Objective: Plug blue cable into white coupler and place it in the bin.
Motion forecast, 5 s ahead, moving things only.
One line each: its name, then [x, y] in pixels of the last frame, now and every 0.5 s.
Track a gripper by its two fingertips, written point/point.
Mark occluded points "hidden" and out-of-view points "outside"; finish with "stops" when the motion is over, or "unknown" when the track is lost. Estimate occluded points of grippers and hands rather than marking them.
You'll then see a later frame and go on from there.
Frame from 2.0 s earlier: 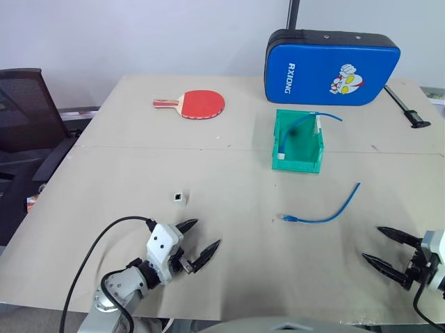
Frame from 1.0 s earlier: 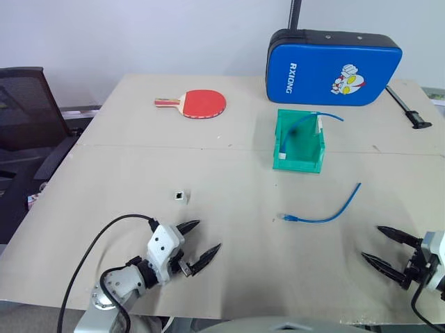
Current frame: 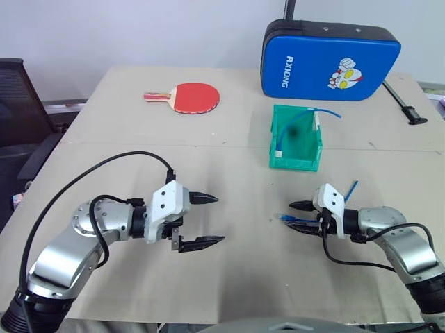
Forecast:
blue network cable: [327, 214] [314, 202] [290, 185] [290, 185] [288, 182] [286, 180] [298, 172] [325, 155] [326, 155] [337, 151] [347, 146]
left gripper: [218, 200]/[225, 237] [218, 194]/[226, 231] [218, 184]/[228, 217] [241, 168]/[248, 195] [242, 178]/[246, 193] [242, 187]/[245, 191] [272, 182]/[273, 185] [289, 174]/[290, 177] [290, 176]/[291, 178] [286, 172]/[288, 181] [244, 165]/[255, 181]
right gripper: [284, 223]/[289, 205] [273, 206]/[275, 198] [261, 201]/[267, 181] [288, 222]/[303, 193] [299, 226]/[316, 197] [310, 231]/[329, 200] [291, 223]/[304, 201] [291, 173]/[299, 160] [294, 168]/[297, 164] [301, 165]/[305, 160] [307, 161]/[311, 157]

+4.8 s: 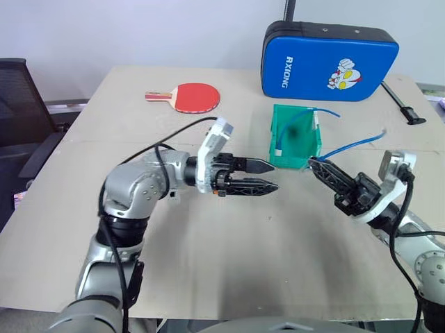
blue network cable: [345, 148] [349, 144] [348, 144] [340, 145] [335, 142] [332, 122] [330, 113] [327, 117] [298, 117] [309, 108] [338, 83]
small white coupler: [175, 197] hidden [175, 197] [175, 197] [188, 182] [232, 159] [257, 152] [261, 155] [255, 165] [257, 156] [285, 131]
left gripper: [275, 168]/[279, 187] [196, 160]/[220, 171] [159, 205]/[188, 205] [164, 196]/[191, 195] [182, 178]/[199, 178] [230, 154]/[240, 158] [256, 144]/[266, 153] [259, 148]/[266, 157] [253, 159]/[262, 168] [254, 146]/[274, 165] [249, 141]/[271, 159]
right gripper: [308, 162]/[312, 157] [305, 160]/[310, 156] [303, 164]/[308, 160] [293, 166]/[298, 161] [285, 165]/[291, 159] [268, 152]/[274, 145] [256, 144]/[262, 136] [256, 153]/[262, 146] [252, 162]/[259, 155] [255, 148]/[261, 142] [284, 122]/[290, 116]

